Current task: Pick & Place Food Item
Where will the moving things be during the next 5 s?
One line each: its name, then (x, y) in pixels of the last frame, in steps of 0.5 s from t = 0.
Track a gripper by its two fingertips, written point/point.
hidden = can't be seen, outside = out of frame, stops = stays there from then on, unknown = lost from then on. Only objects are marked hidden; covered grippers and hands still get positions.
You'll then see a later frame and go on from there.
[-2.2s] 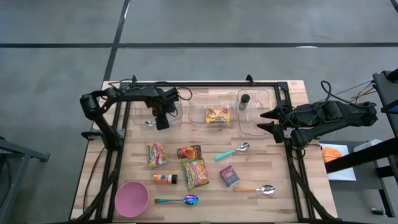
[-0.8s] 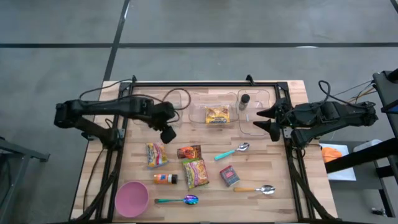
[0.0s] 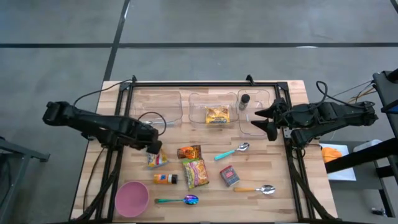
blue and yellow snack bag: (157, 155) (157, 155) (157, 155) (157, 155) (161, 153) (171, 139) (184, 117) (199, 105) (202, 104) (201, 106) (198, 111)
robot's left gripper: (143, 148)/(152, 151) (147, 151)/(158, 153) (149, 152)/(156, 154) (152, 152)/(154, 153) (157, 153)/(157, 153) (168, 138)/(168, 138) (181, 111)/(181, 111) (196, 103)/(196, 103) (201, 99)/(201, 99) (198, 104)/(198, 104) (195, 109)/(195, 109)

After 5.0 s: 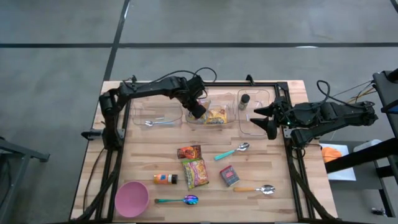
robot's left gripper: (195, 109)/(195, 109) (192, 113)/(192, 113) (191, 113)/(192, 113) (192, 115)/(192, 116) (192, 115)/(192, 116) (189, 114)/(192, 117) (188, 110)/(194, 117) (188, 106)/(195, 116) (188, 115)/(193, 126) (169, 135)/(174, 142) (165, 146)/(168, 149)
robot's right gripper: (250, 120)/(254, 112) (250, 120)/(254, 112) (250, 120)/(254, 112) (250, 120)/(254, 112) (250, 120)/(254, 112) (250, 120)/(254, 112) (250, 120)/(254, 112) (250, 120)/(254, 112) (250, 119)/(253, 112) (236, 128)/(242, 125) (222, 137)/(228, 134)

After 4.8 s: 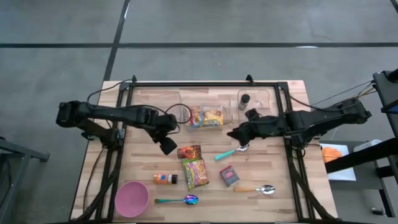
red seasoning packet: (189, 152) (189, 152) (189, 152) (189, 152) (189, 152) (192, 151) (197, 150) (200, 149) stops
robot's left gripper: (166, 143)/(170, 147) (168, 148)/(169, 149) (170, 152)/(170, 152) (177, 153)/(177, 153) (177, 152)/(177, 152) (181, 155)/(181, 155) (188, 151)/(188, 151) stops
robot's right gripper: (227, 134)/(232, 131) (218, 138)/(224, 135) (216, 140)/(223, 137) (218, 142)/(226, 139) (221, 142)/(229, 139) (221, 142)/(229, 139) (219, 145)/(227, 142) (210, 148)/(218, 147) (208, 146)/(216, 146) (207, 147)/(215, 147) (207, 148)/(213, 147)

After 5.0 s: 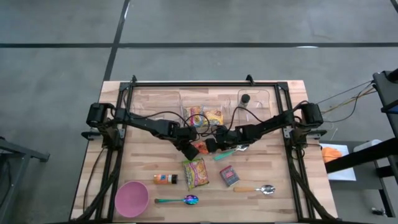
red seasoning packet: (202, 148) (202, 148) (202, 148) (202, 147) (210, 149) (216, 144) (235, 116) (253, 103) (258, 100) hidden hidden
robot's left gripper: (190, 151)/(190, 151) (191, 151)/(191, 151) (190, 151)/(190, 151) (190, 152)/(190, 152) (191, 150)/(192, 151) (194, 141)/(195, 142) (193, 136)/(194, 137) (191, 137)/(191, 138) (191, 132)/(192, 133) (185, 117)/(186, 118) (184, 119)/(185, 120)
robot's right gripper: (207, 148)/(213, 147) (206, 150)/(209, 150) (206, 150)/(209, 149) (208, 150)/(208, 150) (215, 152)/(215, 152) (223, 144)/(223, 143) (242, 117)/(242, 117) (258, 106)/(258, 106) (263, 105)/(263, 105) (261, 103)/(261, 103) (258, 100)/(258, 100)

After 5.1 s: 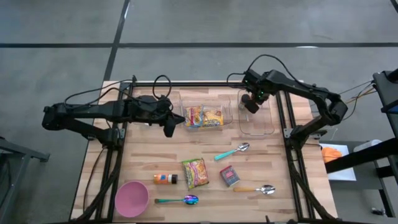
robot's right gripper: (258, 100)/(258, 100) (257, 100)/(257, 100) (258, 101)/(258, 101) (256, 101)/(256, 101) (253, 104)/(254, 102) (251, 105)/(255, 100) (251, 98)/(255, 93) (250, 122)/(251, 114) (242, 150)/(240, 142) (233, 156)/(230, 149) (231, 158)/(227, 152)

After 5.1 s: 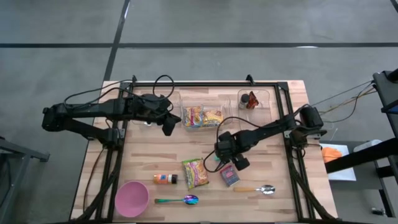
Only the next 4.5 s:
teal-handled spoon: (233, 151) (232, 151) (231, 152) (229, 137) (220, 126) (213, 120) stops
robot's left gripper: (180, 119)/(181, 120) (180, 119)/(181, 120) (180, 119)/(181, 120) (185, 126)/(187, 127) (195, 122)/(200, 121) stops
robot's right gripper: (231, 158)/(227, 151) (231, 156)/(231, 155) (229, 154)/(229, 153) (227, 138)/(227, 137) (220, 128)/(220, 127) (215, 124)/(216, 123) (212, 124)/(213, 123) stops

